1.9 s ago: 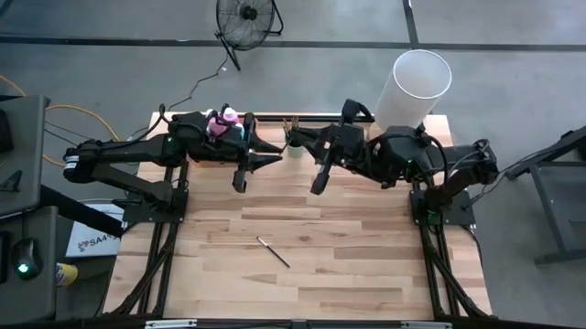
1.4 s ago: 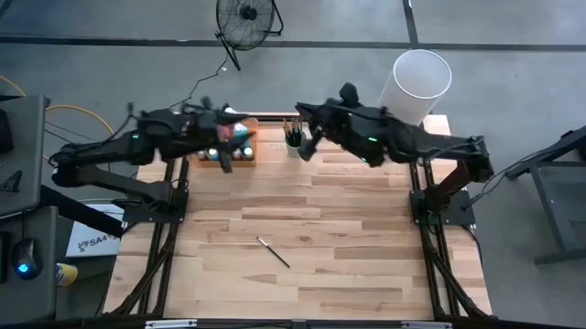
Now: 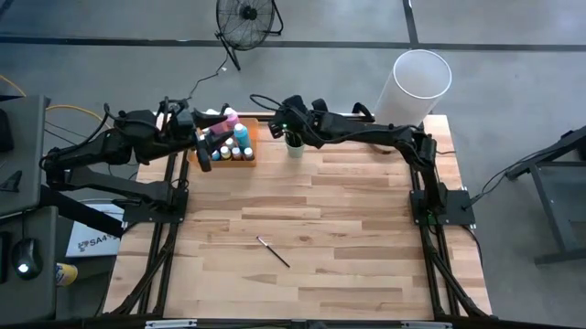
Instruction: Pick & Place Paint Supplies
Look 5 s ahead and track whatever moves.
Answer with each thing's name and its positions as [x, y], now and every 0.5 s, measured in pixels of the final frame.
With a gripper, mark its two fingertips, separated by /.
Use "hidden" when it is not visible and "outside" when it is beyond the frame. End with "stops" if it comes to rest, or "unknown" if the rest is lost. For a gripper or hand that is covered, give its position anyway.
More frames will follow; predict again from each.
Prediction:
robot's left gripper: [228, 117]/[234, 131] [228, 121]/[234, 135] [249, 173]/[247, 187] [256, 204]/[250, 214] [260, 230]/[252, 238] [261, 232]/[254, 240] [259, 235]/[252, 243] [256, 237]/[249, 244] [254, 239]/[251, 243] [252, 243]/[252, 243] [251, 238]/[251, 238]
robot's right gripper: [290, 109]/[292, 108] [288, 111]/[292, 109] [308, 131]/[311, 128] [327, 130]/[330, 126] [326, 136]/[328, 132] [325, 136]/[327, 132] [324, 136]/[327, 132] [324, 137]/[327, 133] [323, 140]/[326, 136] stops

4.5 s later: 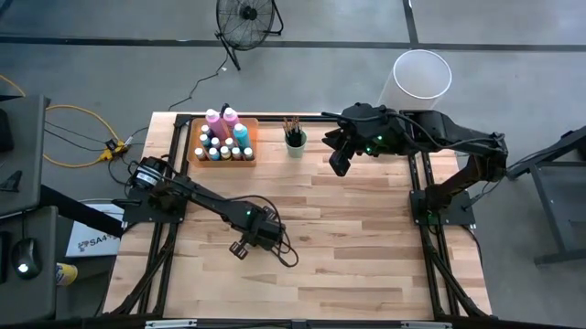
black paintbrush with silver ferrule: [273, 252] [266, 250] [271, 209] [282, 165] [294, 135] hidden hidden hidden [297, 133] stops
robot's left gripper: [252, 243]/[252, 243] [251, 238]/[251, 238] [250, 211]/[250, 211] [262, 144]/[262, 144] [267, 112]/[267, 112] [273, 106]/[273, 106] [281, 108]/[277, 111] [285, 122]/[283, 128] [247, 152]/[247, 160] [222, 184]/[220, 191] [218, 181]/[217, 187]
robot's right gripper: [323, 140]/[326, 136] [323, 142]/[325, 138] [323, 144]/[325, 140] [333, 139]/[336, 134] [341, 136]/[343, 132] [341, 136]/[343, 132] [341, 137]/[343, 132] [357, 133]/[359, 128] [388, 136]/[391, 132] [349, 187]/[348, 184] [370, 178]/[368, 175]

